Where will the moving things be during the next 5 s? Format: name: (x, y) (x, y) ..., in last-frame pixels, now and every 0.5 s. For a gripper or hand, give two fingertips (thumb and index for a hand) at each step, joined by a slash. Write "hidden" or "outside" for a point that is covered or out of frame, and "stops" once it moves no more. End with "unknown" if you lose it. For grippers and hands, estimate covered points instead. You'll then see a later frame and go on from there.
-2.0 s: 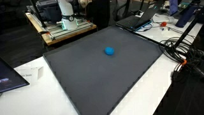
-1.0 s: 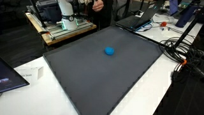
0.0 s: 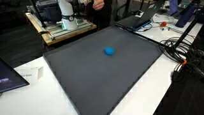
thin wooden stick: (94, 2) (94, 2) (94, 2) (94, 2) (94, 2) (95, 3) (99, 6) (105, 7) (106, 7) (106, 11) (109, 16)
hand on the left: (88, 2)/(85, 4) (87, 2)/(85, 4) (87, 2)/(85, 4) (87, 2)/(85, 4) (87, 2)/(85, 5) (87, 2)/(85, 5) (86, 2)/(83, 5) (93, 1)/(90, 3) (95, 1)/(92, 3) stops
hand on the right: (95, 2)/(93, 7) (95, 2)/(94, 7) (94, 2)/(92, 7) (94, 2)/(93, 7) (95, 4)/(94, 9) (99, 5)/(99, 10) (107, 2)/(109, 5) (112, 1)/(111, 3) (117, 1)/(117, 4) (116, 1)/(116, 4) (116, 1)/(115, 5)
gripper: outside outside outside outside outside outside (98, 2)/(99, 1) (106, 2)/(107, 2) (106, 2)/(107, 2) (105, 4)/(107, 4) (108, 10)/(109, 10)

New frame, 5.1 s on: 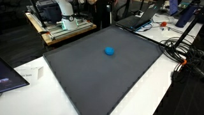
thin wooden stick: (111, 17) (116, 24) (118, 29) (118, 31) (117, 33) (115, 34) (114, 37) (113, 40) (113, 43) (112, 45) (111, 47)
hand on the left: (95, 1)/(92, 4) outside outside outside outside outside outside outside outside outside (101, 4)/(98, 8)
gripper: (110, 12)/(111, 11) (116, 19)/(117, 18) (117, 25)/(118, 24) (117, 27)/(118, 26) (114, 29)/(115, 28) (112, 30)/(113, 29) (113, 33)/(114, 32) (112, 38)/(113, 37) (111, 40)/(113, 39) (109, 43)/(110, 42) (107, 45)/(108, 44)

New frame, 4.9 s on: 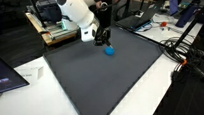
thin wooden stick: (111, 46) (111, 48) (113, 49) (114, 45) (113, 43) (111, 43) (112, 42) (114, 40) (116, 39) (119, 40) (121, 40)
hand on the left: (101, 3)/(98, 8) (101, 7)/(98, 11) outside outside outside (98, 1)/(94, 4) (98, 1)/(95, 4) (99, 1)/(96, 3) stops
gripper: (107, 45)/(108, 44) (107, 47)/(109, 46) (109, 48)/(110, 47) (111, 43)/(112, 42) (110, 41)/(112, 40) (110, 40)/(111, 40) (112, 39)/(113, 39) (114, 37)/(115, 36) (117, 36)/(118, 36) (122, 36)/(123, 36) (125, 36)/(126, 36)

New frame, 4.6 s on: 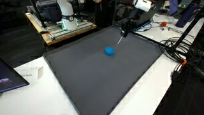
thin wooden stick: (120, 40) (121, 40) (121, 41) (122, 42) (121, 42) (120, 42) (119, 43) (119, 45) (118, 45) (119, 41) (119, 38)
hand on the left: (101, 1)/(97, 3) (100, 1)/(97, 2) (99, 1)/(96, 2) (97, 1)/(95, 2) (95, 1)/(92, 2) stops
gripper: (122, 36)/(124, 36) (125, 36)/(126, 36) (125, 37)/(126, 37) (125, 38)/(125, 39) (124, 39)/(125, 39) (123, 39)/(124, 39) (122, 40)/(123, 40) (120, 42)/(121, 42) (123, 41)/(123, 42) (125, 38)/(125, 38) (122, 34)/(123, 35)

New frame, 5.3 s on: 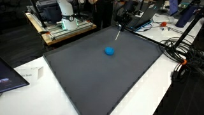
thin wooden stick: (118, 35) (112, 32) (110, 35) (108, 34) (108, 34) (109, 38) (110, 42) (110, 45) (110, 48) (111, 49) (111, 47)
gripper: (120, 31)/(121, 31) (114, 28)/(115, 28) (110, 31)/(111, 30) (108, 29)/(109, 29) (108, 30)/(109, 30) (108, 34)/(109, 34) (109, 38)/(110, 38) (110, 42)/(110, 41) (111, 44)/(112, 43) stops

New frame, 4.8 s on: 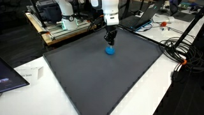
blue dough ball: (110, 50) (111, 47) (111, 44) (112, 40) (110, 38) (108, 32) (108, 27) (106, 25) (102, 24) (104, 26) (106, 27)
thin wooden stick: (111, 49) (112, 45) (112, 42) (112, 38) (110, 35) (109, 28) (109, 23) (107, 21) (104, 20) (106, 22) (108, 23)
gripper: (111, 45)/(112, 44) (111, 41)/(112, 41) (111, 37)/(112, 36) (111, 34)/(112, 34) (109, 31)/(110, 30) (107, 23)/(108, 23) (108, 17)/(109, 17) (108, 17)/(109, 16) (104, 15)/(105, 15) (106, 17)/(107, 17) (112, 17)/(113, 17)

